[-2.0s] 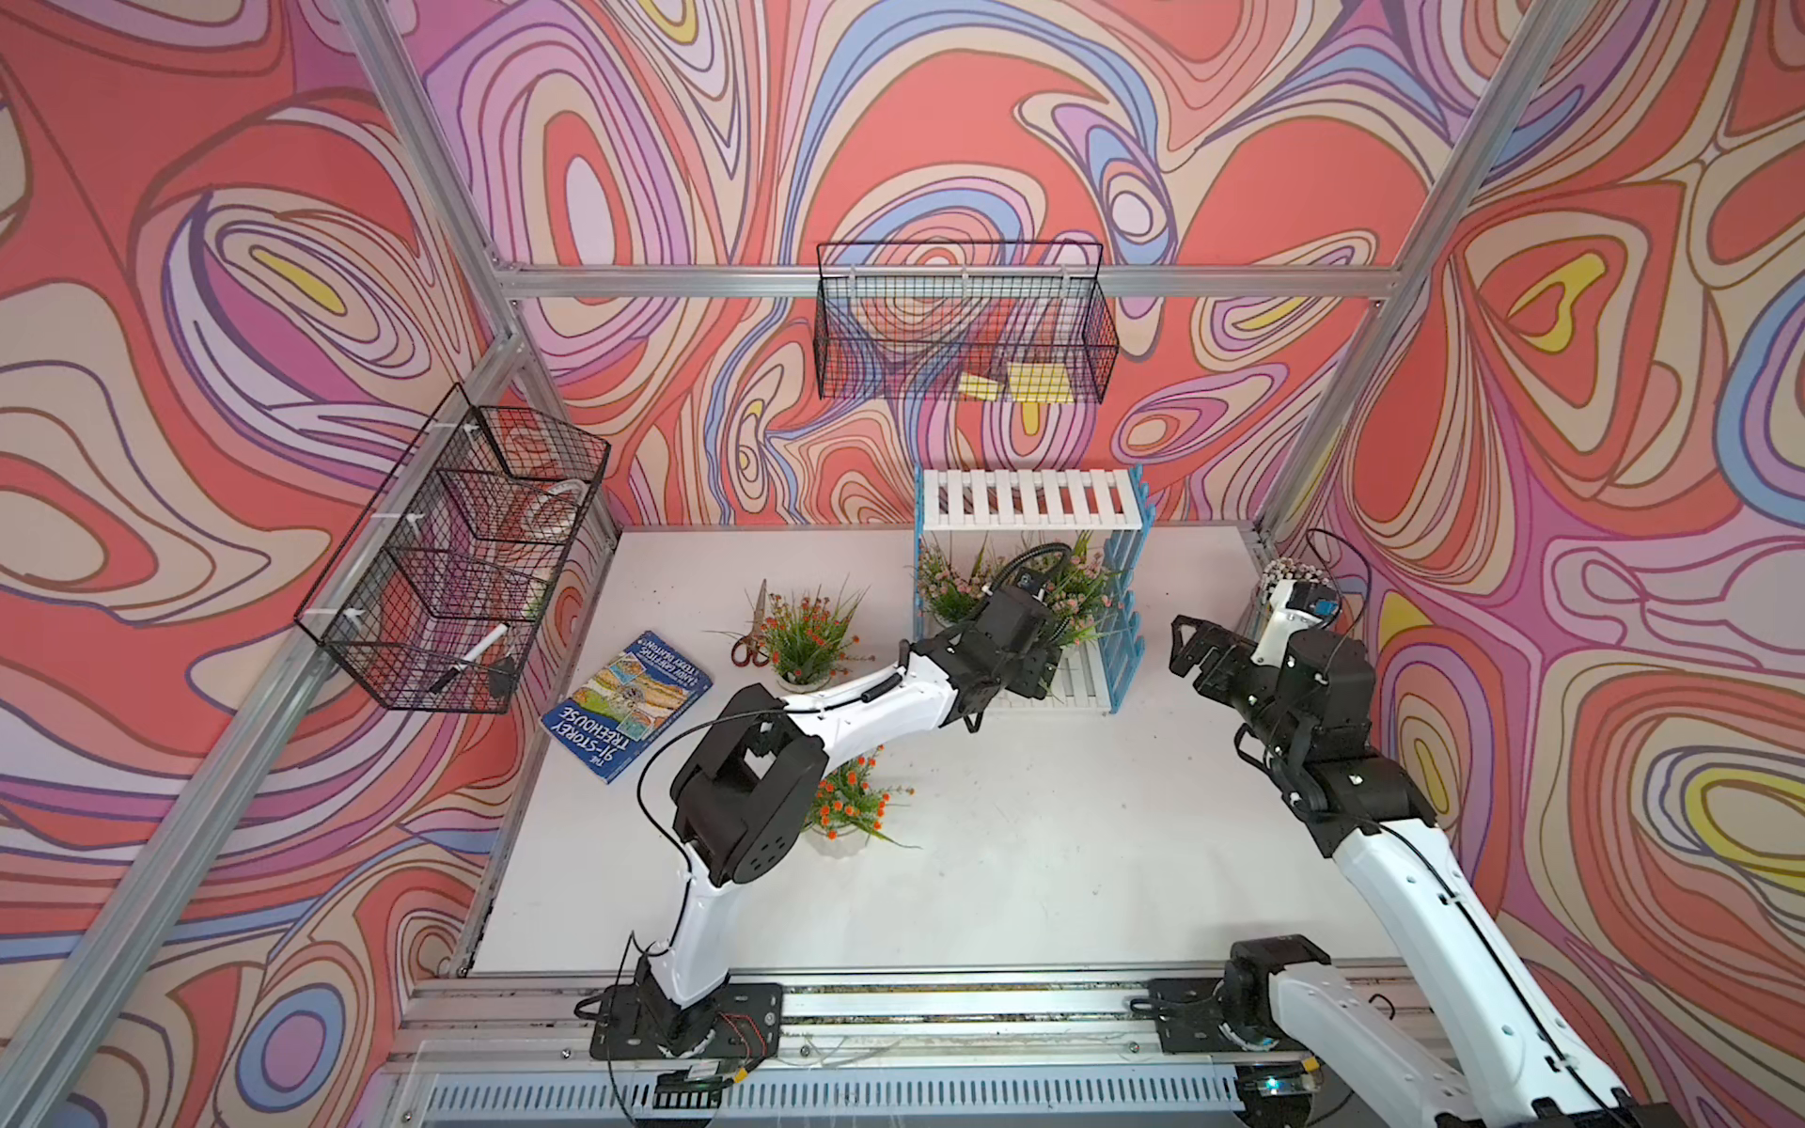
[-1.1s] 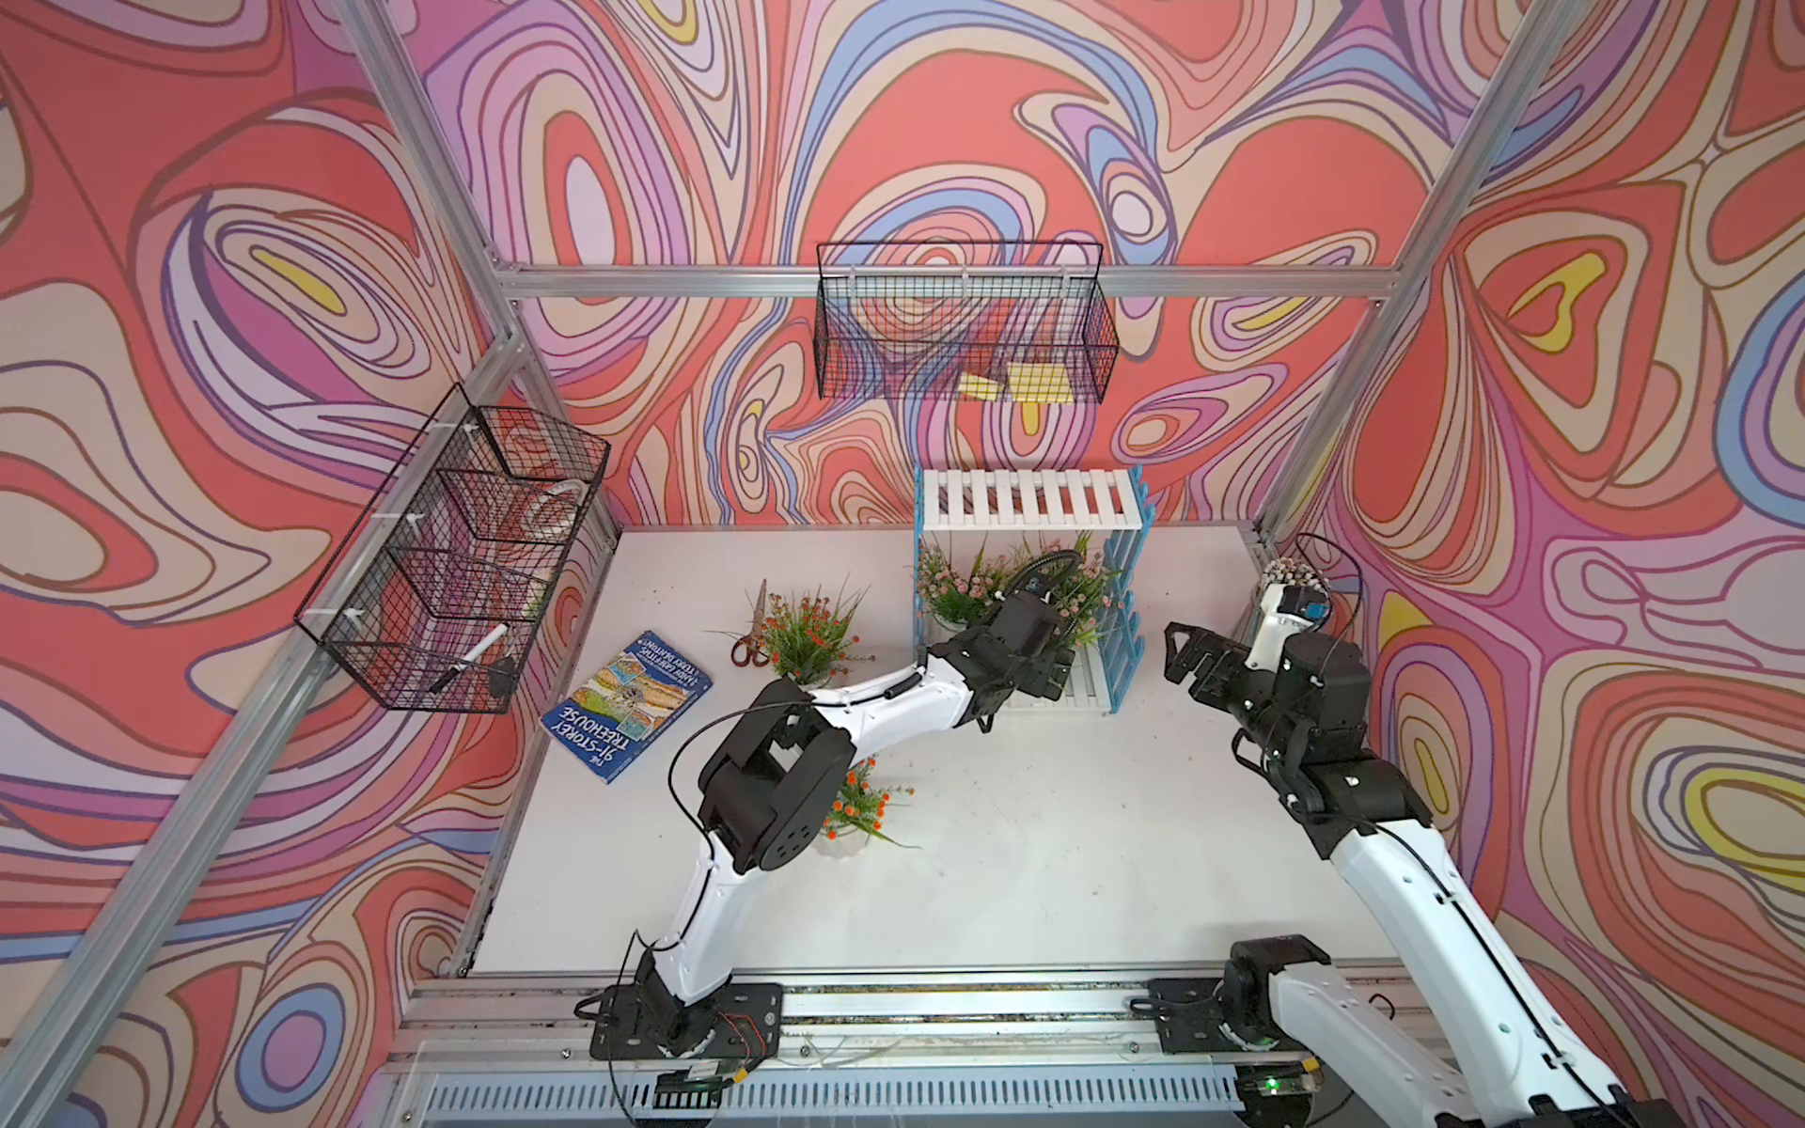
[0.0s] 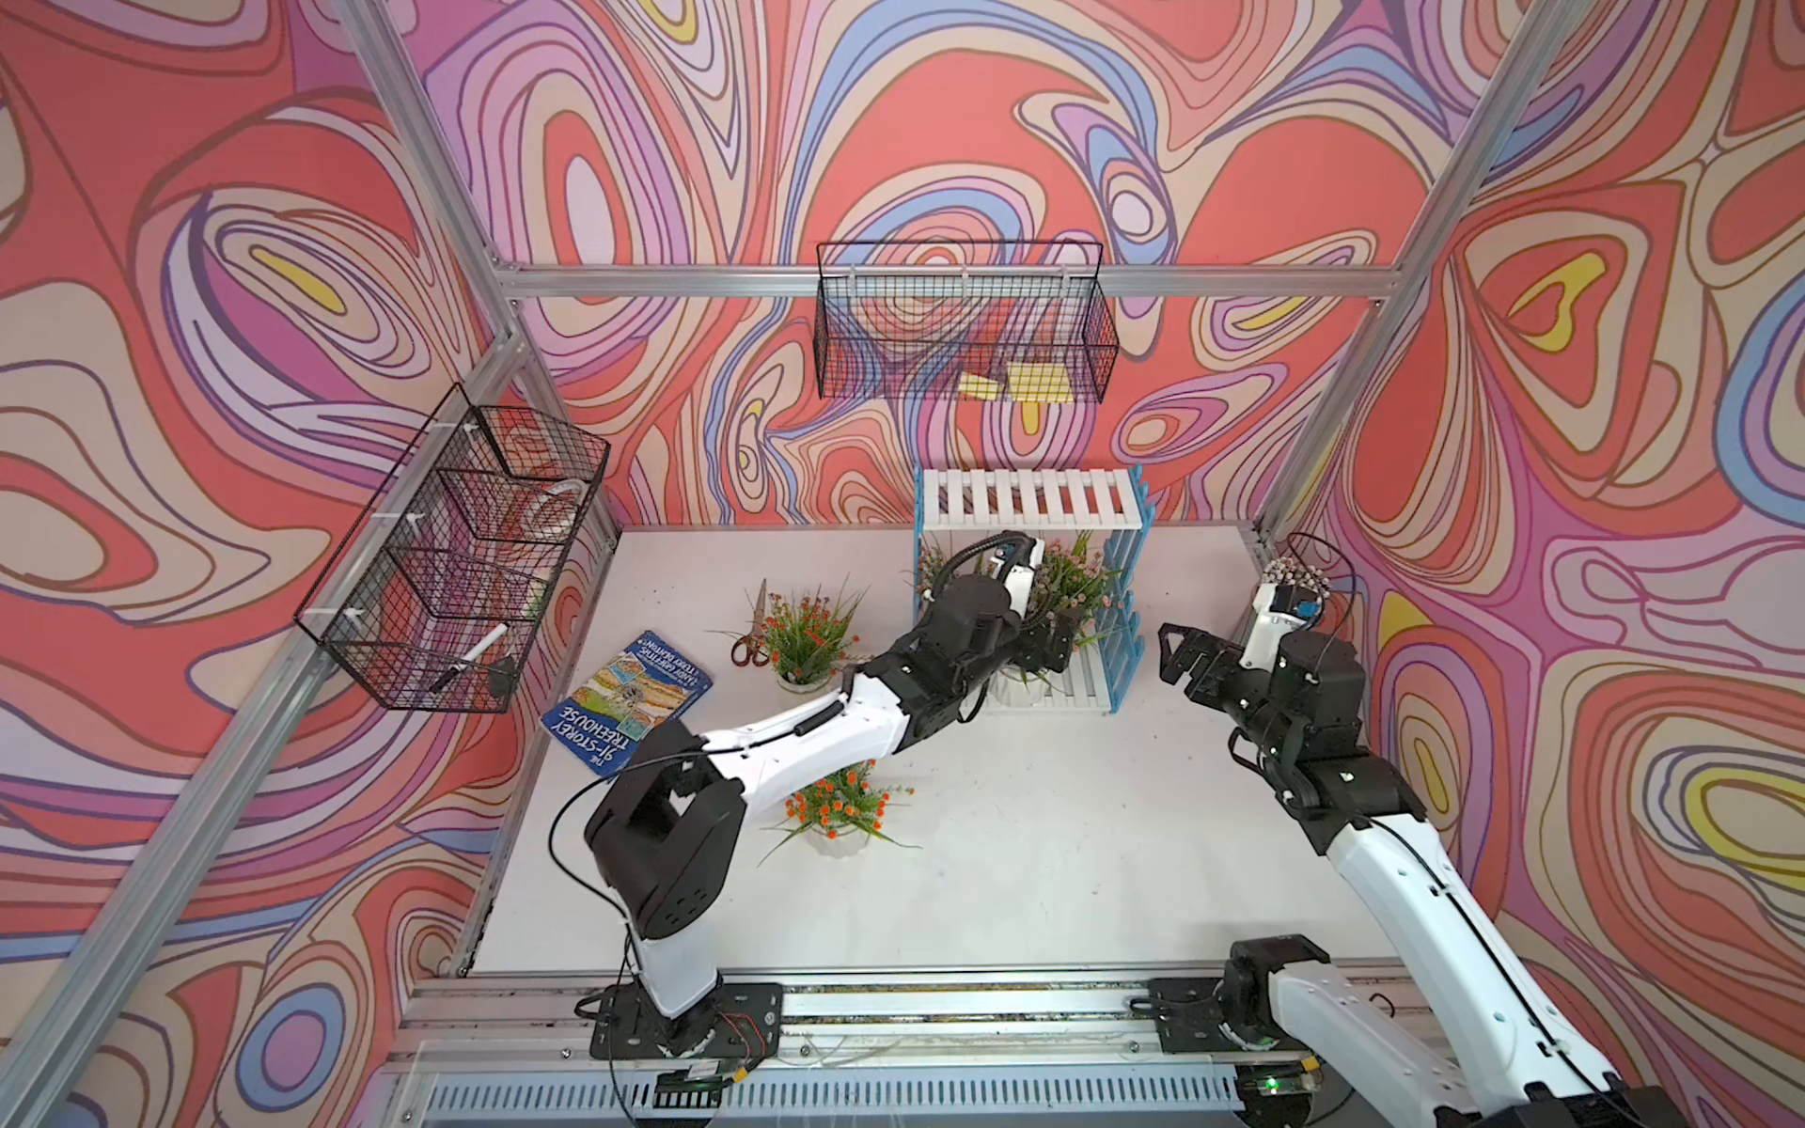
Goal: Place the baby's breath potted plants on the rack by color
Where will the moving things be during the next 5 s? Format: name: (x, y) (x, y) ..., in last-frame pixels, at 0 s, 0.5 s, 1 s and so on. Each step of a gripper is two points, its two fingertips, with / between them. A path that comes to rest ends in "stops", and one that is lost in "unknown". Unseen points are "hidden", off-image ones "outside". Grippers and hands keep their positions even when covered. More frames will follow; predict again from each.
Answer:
robot's left gripper: (1015, 583)/(1083, 611) (932, 555)/(1013, 583) (739, 674)/(827, 667) (722, 756)/(800, 731) stops
robot's right gripper: (1164, 628)/(1228, 652) (1109, 646)/(1168, 654) (950, 815)/(995, 768) (875, 860)/(914, 802) (830, 837)/(868, 773) (821, 842)/(858, 779) (800, 831)/(837, 769) (796, 827)/(833, 770) (799, 821)/(838, 766) (804, 814)/(845, 759) (810, 771)/(858, 714)

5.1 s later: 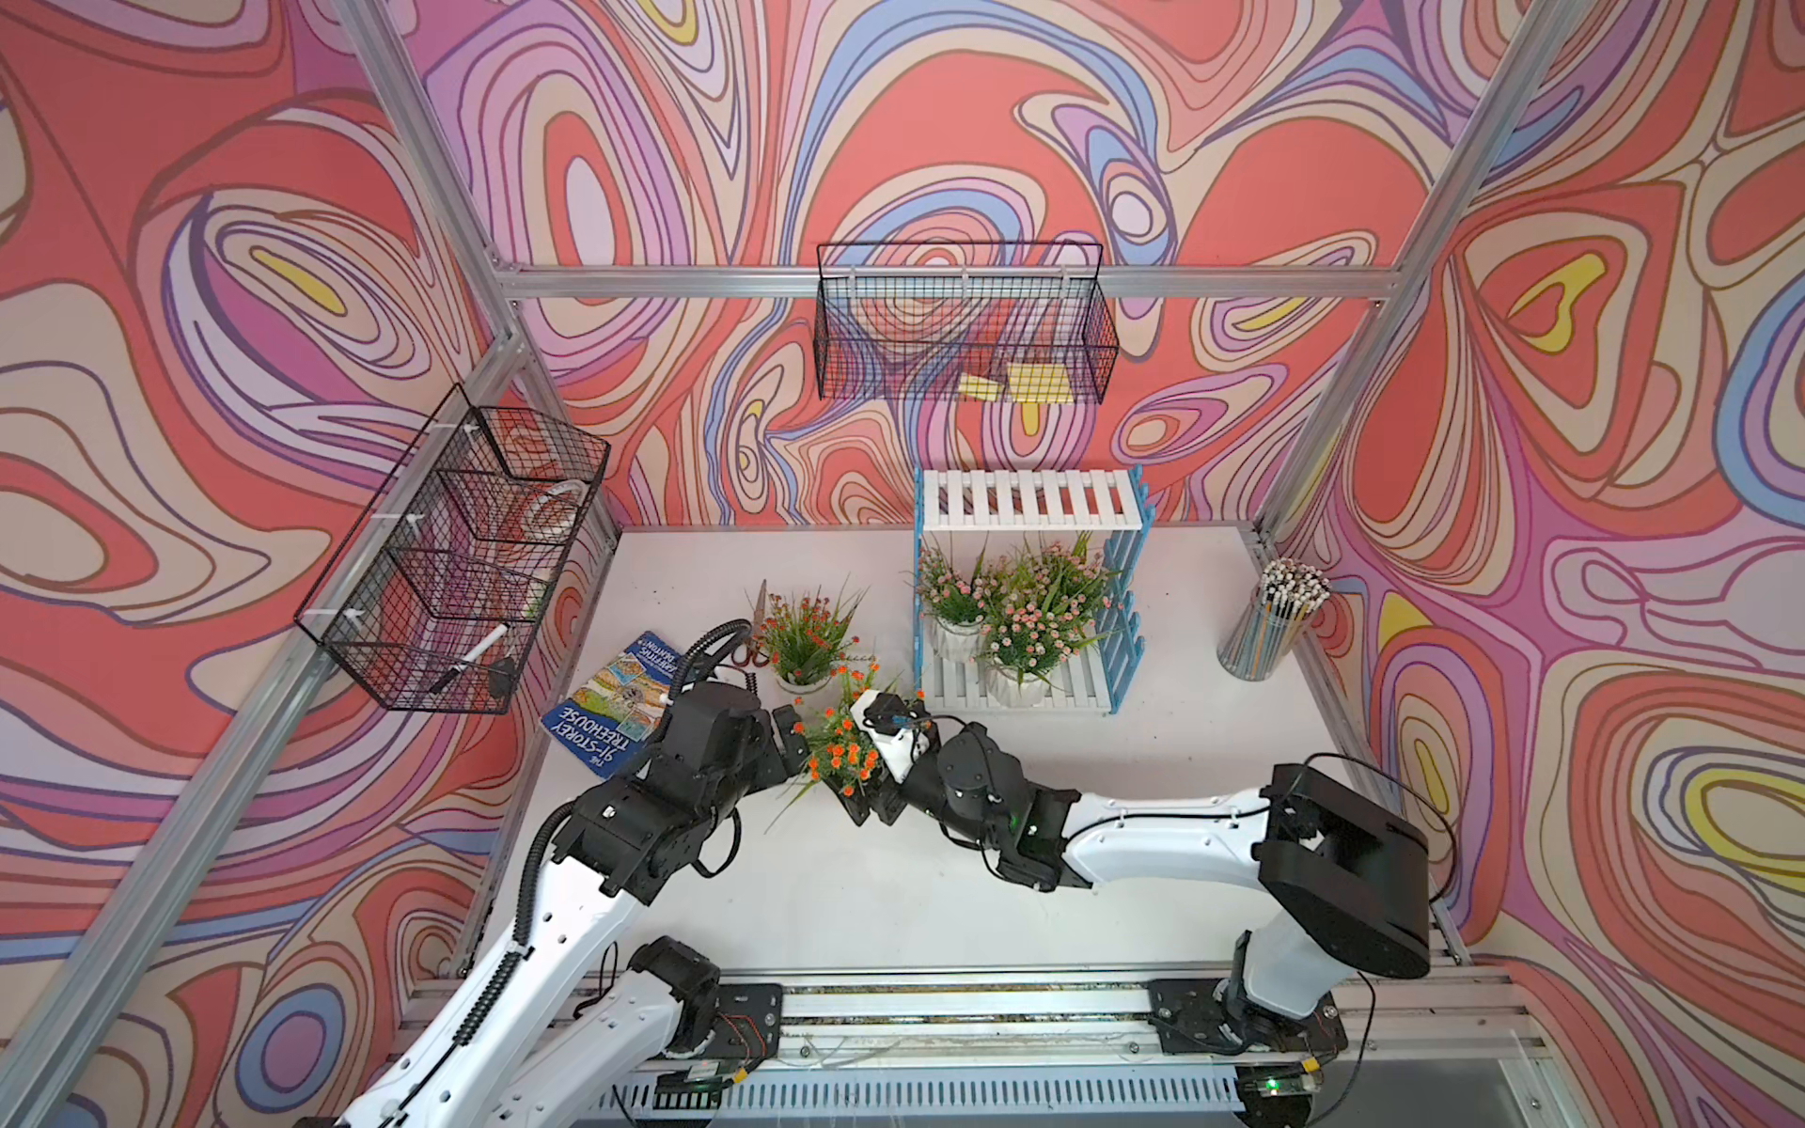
orange-flowered potted plant: (846, 759) (864, 739) (898, 665) (939, 537) (996, 463) (1029, 444) (1058, 431) (1074, 426) (1083, 426) stops
robot's right gripper: (815, 765)/(863, 707) (835, 749)/(888, 693) (869, 678)/(928, 631) (904, 551)/(969, 518) (964, 478)/(1028, 457) (1031, 441)/(1096, 428) (1045, 442)/(1108, 432) (1049, 443)/(1112, 433) stops

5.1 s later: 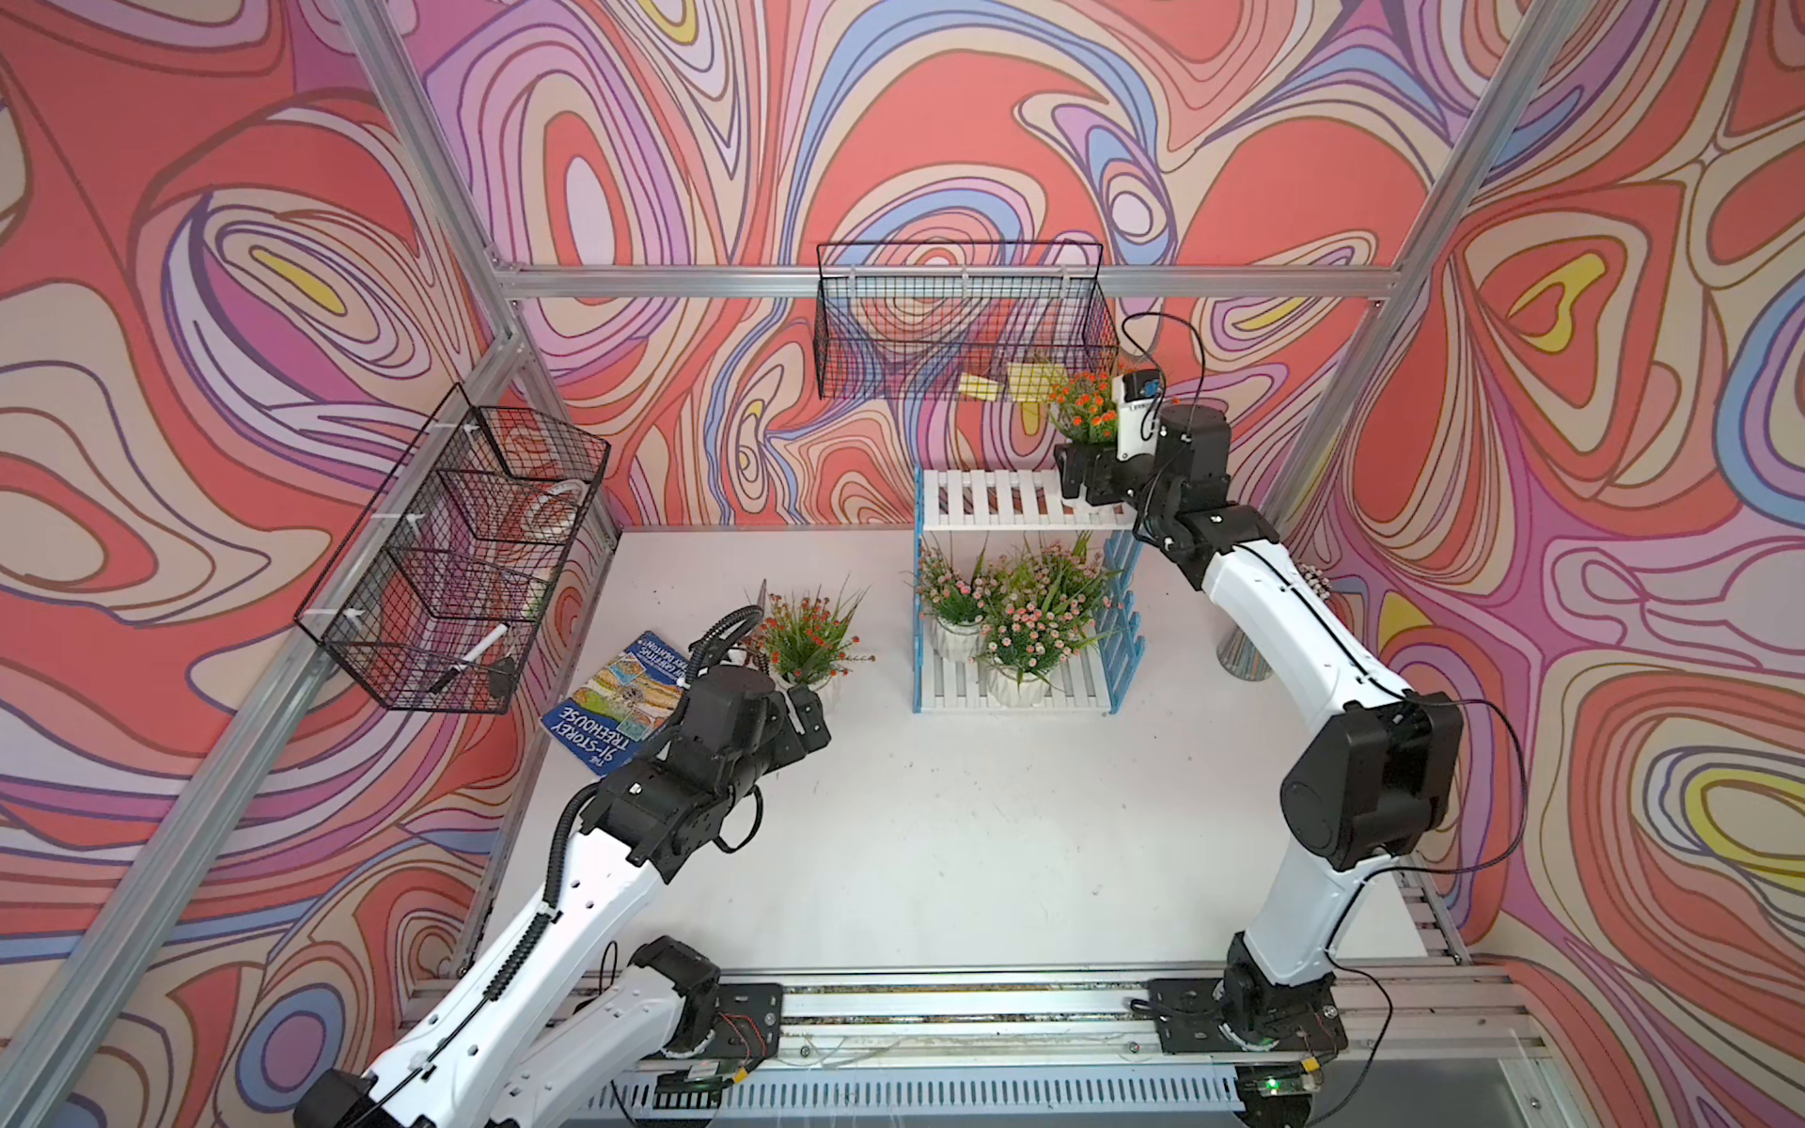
robot's left gripper: (746, 730)/(816, 700) (745, 730)/(815, 701) (743, 730)/(813, 700) (740, 732)/(813, 706) (765, 745)/(837, 725) (778, 731)/(846, 714) (777, 692)/(842, 677) (768, 679)/(831, 660) (765, 668)/(827, 648) stops
robot's right gripper: (1058, 448)/(1125, 440) (1070, 447)/(1139, 436) (1076, 459)/(1146, 440) (1143, 474)/(1219, 461) (1102, 641)/(1164, 641) (1086, 642)/(1138, 640) (1085, 628)/(1134, 623) stops

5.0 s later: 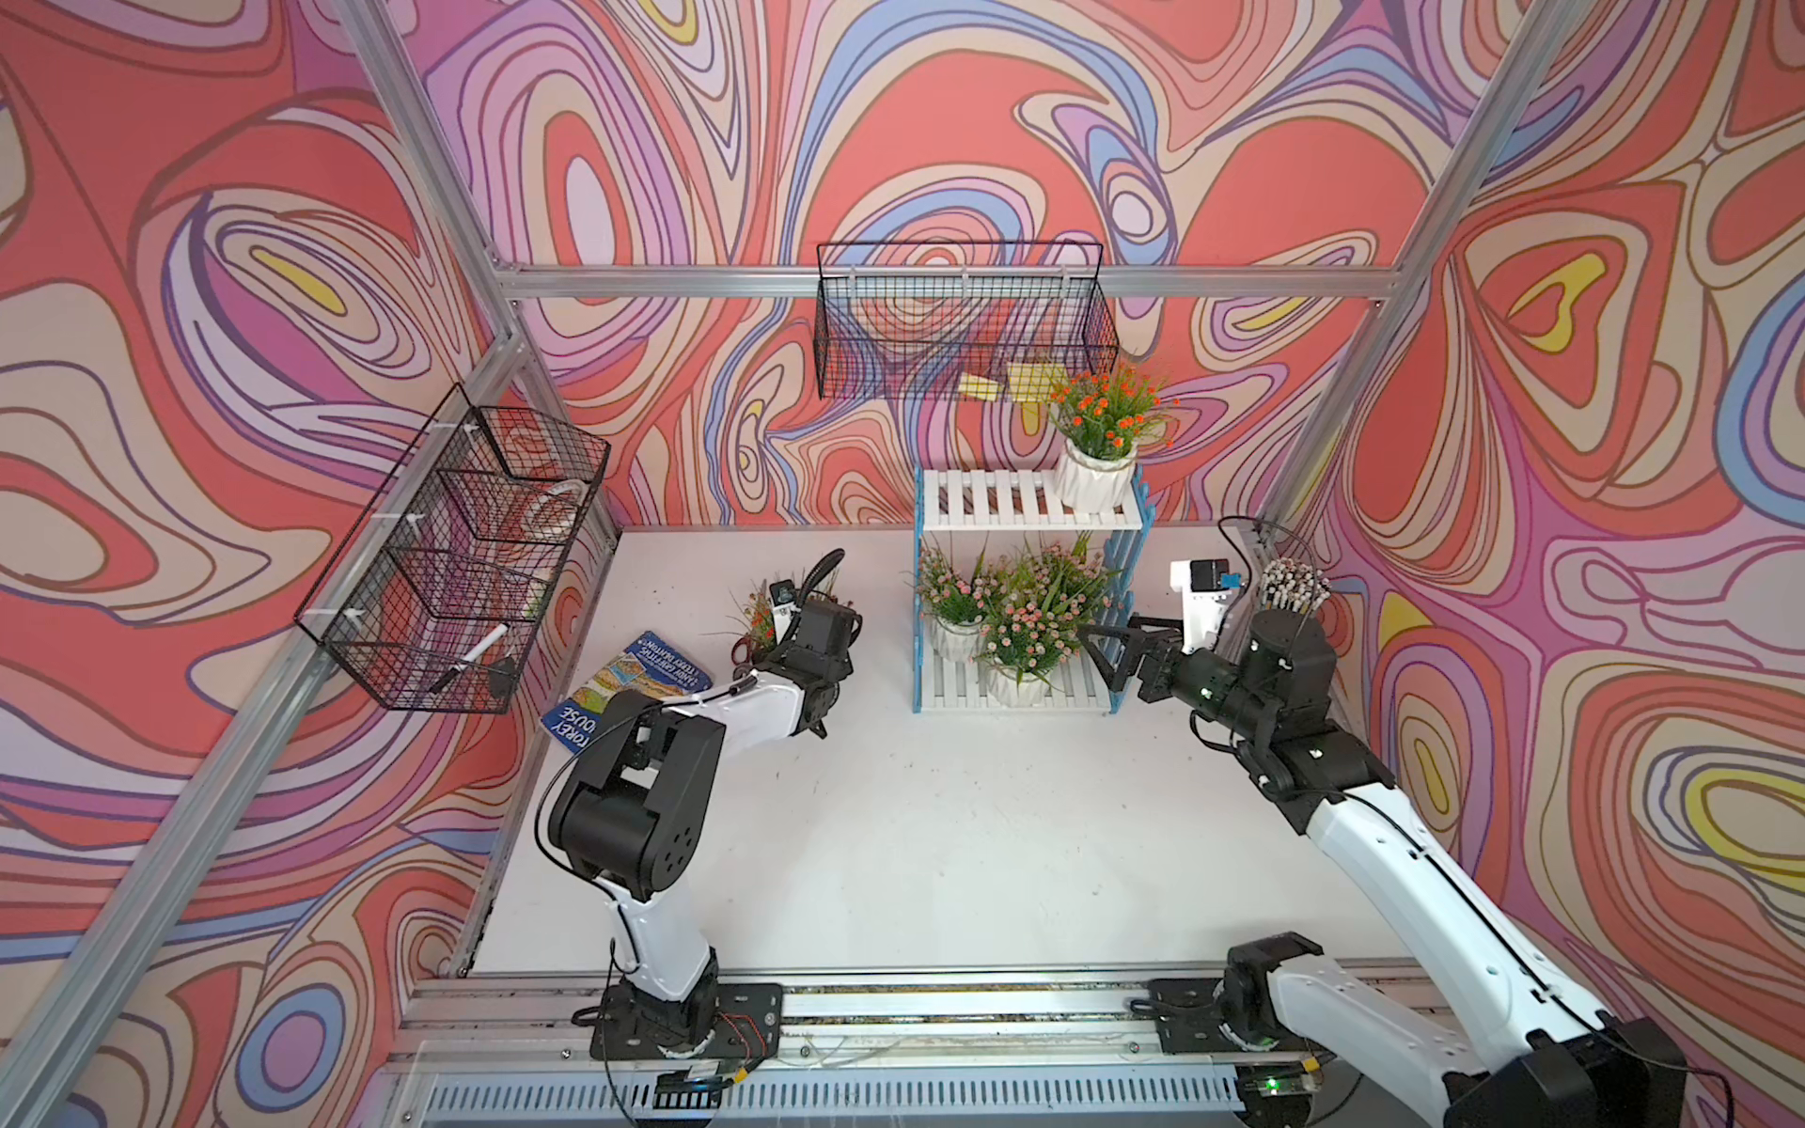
red-flowered potted plant: (798, 632) (798, 623) (812, 589) (854, 522) (928, 462) (979, 448) (998, 443) stops
robot's left gripper: (773, 657)/(825, 642) (775, 653)/(831, 642) (772, 620)/(833, 611) (813, 526)/(881, 521) (896, 458)/(963, 462) (946, 445)/(1010, 456) (964, 442)/(1025, 458) (972, 429)/(1033, 446) stops
robot's right gripper: (1081, 629)/(1129, 622) (1086, 625)/(1137, 621) (1095, 620)/(1151, 621) stops

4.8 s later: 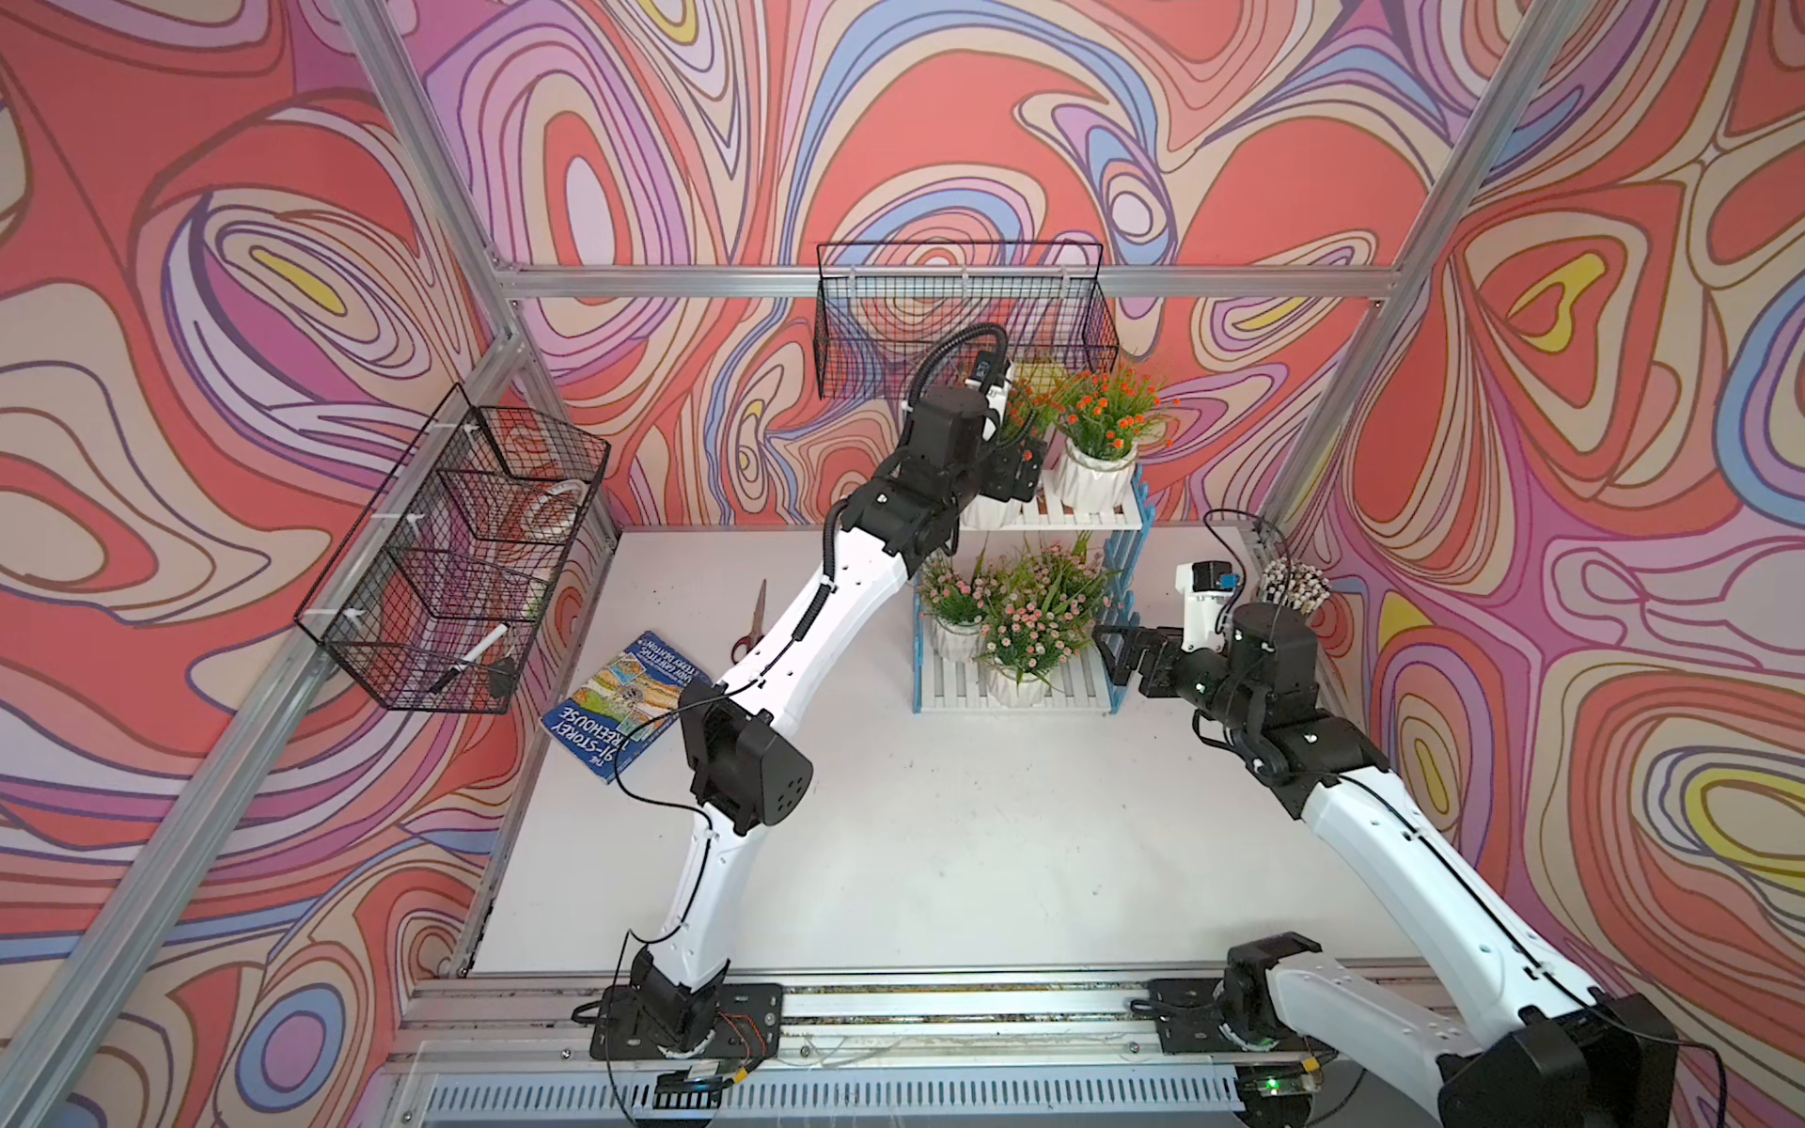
robot's left gripper: (969, 422)/(1041, 444) (973, 437)/(1043, 458) (972, 423)/(1044, 443) (975, 401)/(1049, 423) (940, 351)/(1016, 371) (757, 411)/(843, 409) (710, 679)/(786, 667) (691, 695)/(765, 684) (674, 687)/(744, 680) (694, 708)/(761, 705) (694, 688)/(761, 685)
robot's right gripper: (1096, 630)/(1156, 633) (1094, 633)/(1153, 635) (1094, 631)/(1152, 632) (1096, 629)/(1154, 629) (1097, 629)/(1156, 628) (1115, 618)/(1182, 618) (1132, 652)/(1204, 658) (1145, 645)/(1221, 649) (1133, 618)/(1199, 620) stops

